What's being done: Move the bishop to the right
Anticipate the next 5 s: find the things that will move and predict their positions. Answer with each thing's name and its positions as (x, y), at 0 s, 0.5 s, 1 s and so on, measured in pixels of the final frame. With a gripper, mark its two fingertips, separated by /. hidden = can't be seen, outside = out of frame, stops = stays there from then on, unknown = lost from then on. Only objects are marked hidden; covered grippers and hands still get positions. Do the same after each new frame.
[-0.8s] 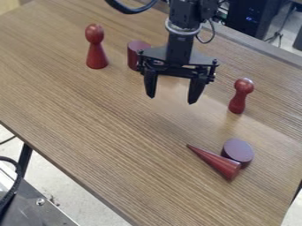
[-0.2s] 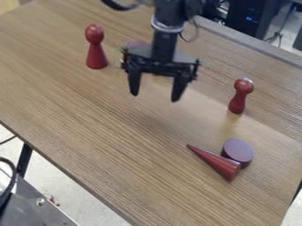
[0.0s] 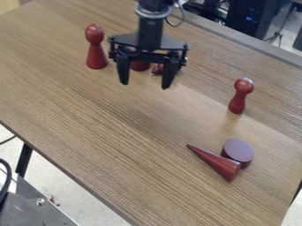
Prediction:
red ball-topped wooden bishop: (96, 48) (96, 48) (96, 48) (96, 48) (96, 48) (99, 48) (100, 47) (115, 51) (130, 54) (160, 60) (191, 80)
black robot gripper: (125, 84)/(165, 89) (113, 60)/(152, 64) (103, 41)/(140, 44) (88, 41)/(125, 41) (79, 40)/(116, 39) (84, 43)/(114, 42) (88, 45)/(111, 45) (102, 47)/(126, 49) (116, 49)/(141, 53) (147, 54)/(171, 61) (179, 73)/(202, 81)

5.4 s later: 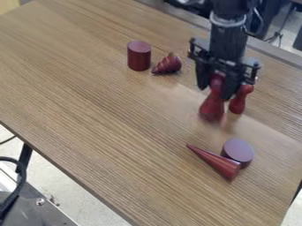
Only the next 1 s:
black robot gripper: (202, 90)/(225, 100) (195, 102)/(226, 113) (194, 85)/(229, 103)

